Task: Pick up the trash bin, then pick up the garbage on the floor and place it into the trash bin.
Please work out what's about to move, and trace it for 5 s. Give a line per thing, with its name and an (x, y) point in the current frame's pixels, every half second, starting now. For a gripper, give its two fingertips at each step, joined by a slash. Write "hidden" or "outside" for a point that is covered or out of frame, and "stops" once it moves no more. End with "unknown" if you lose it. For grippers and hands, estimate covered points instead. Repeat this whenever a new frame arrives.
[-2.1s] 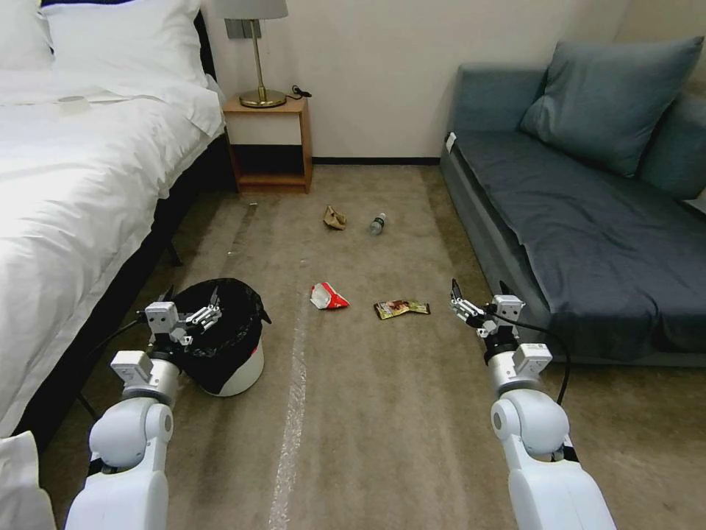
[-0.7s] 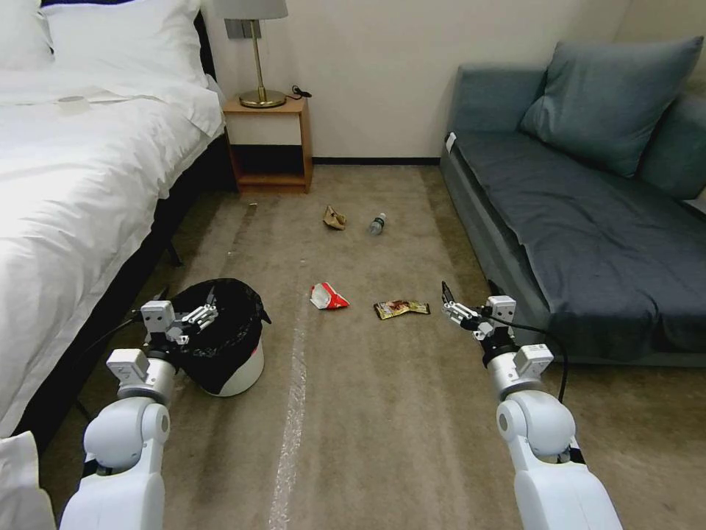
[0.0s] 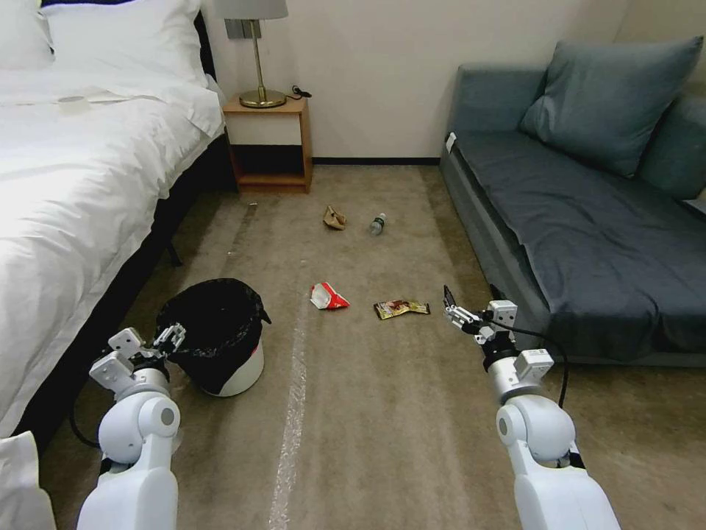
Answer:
white trash bin with black liner: (214, 337) (214, 337) (214, 337) (214, 337) (214, 337) (216, 335) (218, 333) (220, 331) (223, 332) (228, 327) (227, 322)
robot's left gripper: (138, 351)/(178, 324) (146, 366)/(182, 335) (151, 368)/(182, 334) (159, 357)/(187, 324) (157, 359)/(182, 329) (168, 351)/(184, 332) (178, 346)/(180, 343) (180, 346)/(181, 345) (177, 348)/(178, 347) (183, 332)/(184, 331) (175, 327)/(176, 326)
robot's right gripper: (491, 287)/(446, 289) (492, 291)/(446, 293) (492, 296)/(447, 298) (491, 299)/(445, 302) (491, 301)/(445, 303) (490, 304)/(444, 307) (488, 305)/(442, 308) (485, 306)/(440, 309) (483, 305)/(438, 308) (495, 303)/(449, 302) (485, 301)/(441, 302)

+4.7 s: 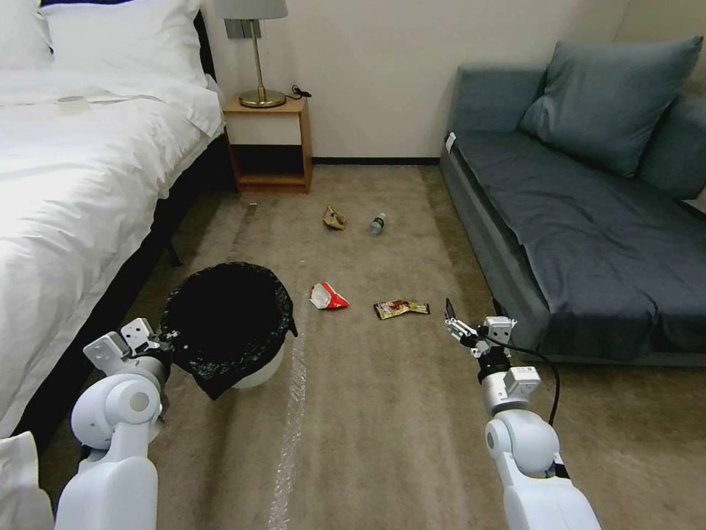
gold snack wrapper: (402, 309) (402, 309) (404, 326) (416, 386) (419, 402) stops
red and white paper bag: (328, 296) (328, 296) (327, 312) (326, 369) (325, 383) stops
robot's right gripper: (493, 301)/(448, 301) (486, 301)/(442, 301) (487, 301)/(443, 302) (488, 302)/(443, 304) (487, 302)/(442, 305) (476, 297)/(432, 307) (452, 340)/(426, 370) (426, 377)/(412, 413) (437, 388)/(425, 424) (446, 386)/(432, 419) (444, 383)/(428, 415)

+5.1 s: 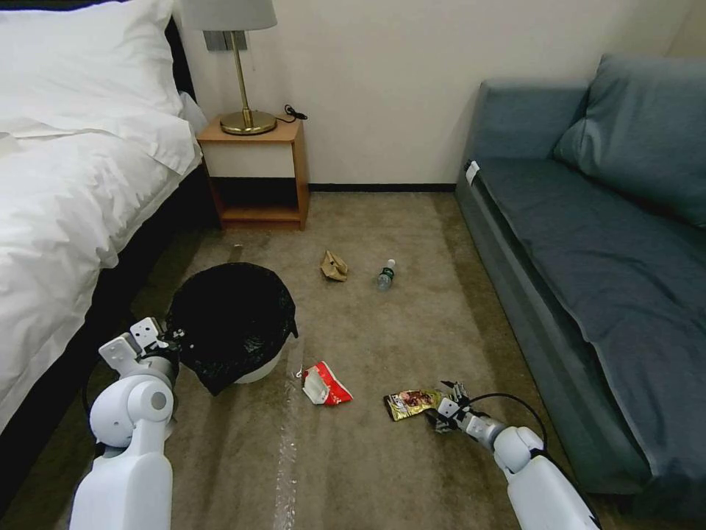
white trash bin with black liner: (233, 326) (235, 326) (235, 324) (234, 324) (243, 327) (278, 330) (311, 331) (327, 337) (333, 339) (336, 340) (339, 341)
gold snack wrapper: (419, 403) (419, 403) (419, 401) (421, 396) (430, 368) (438, 303) (397, 272) (360, 271) (333, 292) (331, 306) (329, 321)
robot's left gripper: (182, 331)/(183, 330) (185, 331)/(186, 330) (185, 329)/(186, 328) (184, 329)/(185, 328) (196, 332)/(197, 332) (224, 334)/(225, 334) (263, 329)/(264, 329) (282, 334)/(283, 334) (289, 333)/(290, 332) (295, 336)/(297, 335) (296, 337)/(298, 336)
robot's right gripper: (443, 383)/(427, 415) (442, 383)/(425, 413) (441, 392)/(431, 407) (439, 399)/(439, 399) (449, 373)/(449, 373) (462, 325)/(461, 325) (413, 289)/(413, 289) (370, 286)/(370, 287) (342, 306)/(341, 306) (342, 312)/(342, 312) (351, 307)/(337, 319)

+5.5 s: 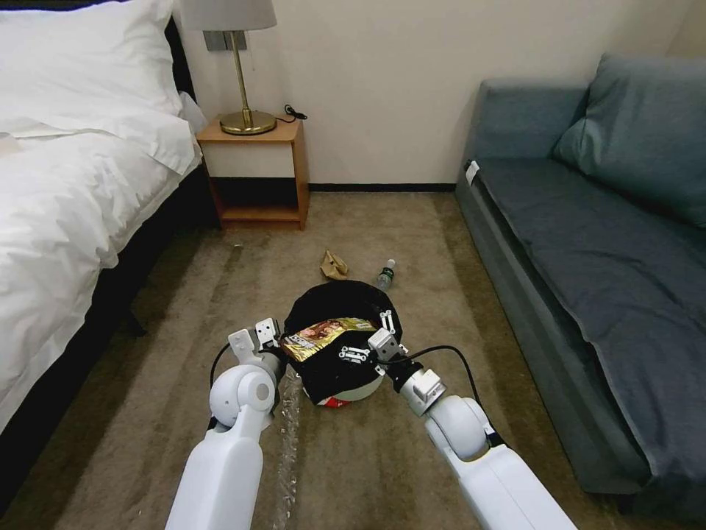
white trash bin with black liner: (342, 342) (341, 343) (341, 344) (340, 344) (340, 343) (339, 341) (339, 341) (339, 341) (339, 341) (335, 337) (317, 324)
gold snack wrapper: (327, 336) (331, 328) (335, 321) (340, 315) (345, 310) (351, 306) (354, 304) (352, 308) (340, 362) (336, 358) (321, 344)
robot's left gripper: (297, 337)/(298, 336) (298, 337)/(299, 336) (297, 339)/(298, 339) (295, 339)/(296, 338) (294, 337)/(295, 337) (292, 337)/(293, 336) (293, 336)/(294, 336) (292, 337)/(294, 337) (292, 337)/(293, 337) (288, 332)/(289, 332) (269, 322)/(270, 322)
robot's right gripper: (366, 301)/(331, 330) (372, 291)/(336, 320) (375, 284)/(340, 314) (380, 273)/(346, 305) (381, 270)/(347, 303) (375, 263)/(348, 301) (366, 264)/(352, 302) (347, 270)/(351, 302) (357, 246)/(359, 279) (456, 201)/(410, 230) (479, 251)/(434, 261)

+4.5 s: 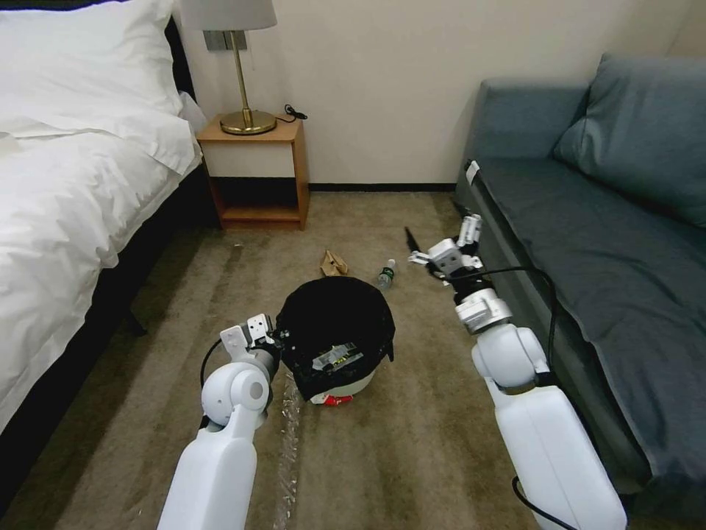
white trash bin with black liner: (335, 337) (317, 324) (302, 319) (292, 316) (285, 316) (281, 316) (279, 316) stops
gold snack wrapper: (336, 358) (321, 344) (308, 340) (300, 337) (293, 337) (290, 337) (288, 337) (288, 338) (288, 338) (284, 338) (282, 341)
robot's left gripper: (288, 332)/(289, 332) (269, 322)/(270, 322) (250, 320)/(252, 319) (241, 318)/(242, 317) (237, 319)/(239, 318) (235, 319)/(236, 319) (233, 319)/(234, 318) (231, 321)/(232, 320) stops
robot's right gripper: (456, 201)/(410, 230) (479, 251)/(434, 261) (437, 306)/(401, 319) (398, 342)/(368, 363) (368, 350)/(338, 371) (344, 362)/(315, 383) (355, 367)/(327, 386) (345, 375)/(320, 399) (347, 366)/(322, 389) (346, 372)/(322, 395) (350, 365)/(325, 385)

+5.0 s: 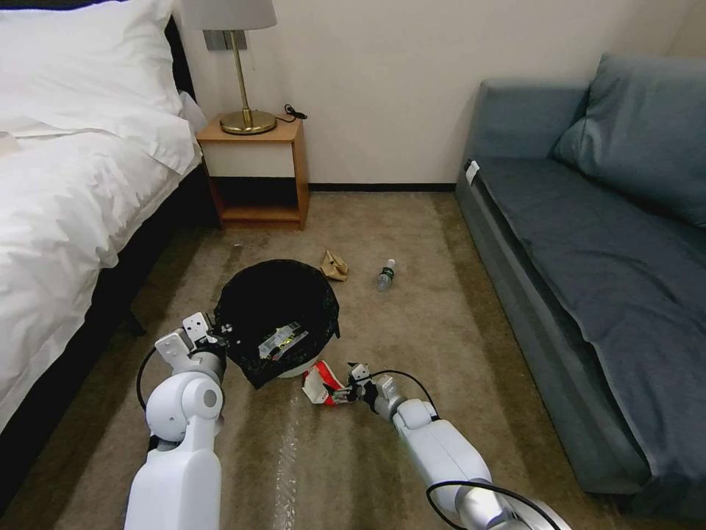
red and white paper bag: (325, 384) (325, 384) (325, 384) (323, 383) (335, 367) (368, 325) (400, 284) (397, 242) (332, 261) (278, 274) (264, 284)
robot's right gripper: (350, 365)/(325, 385) (343, 376)/(320, 398) (336, 383)/(325, 394) (331, 392)/(330, 392) (333, 385)/(333, 385) (361, 347)/(361, 347) (408, 292)/(408, 292) (394, 249)/(394, 249) (318, 273)/(318, 274) (287, 291)/(287, 291) (275, 301)/(275, 301)

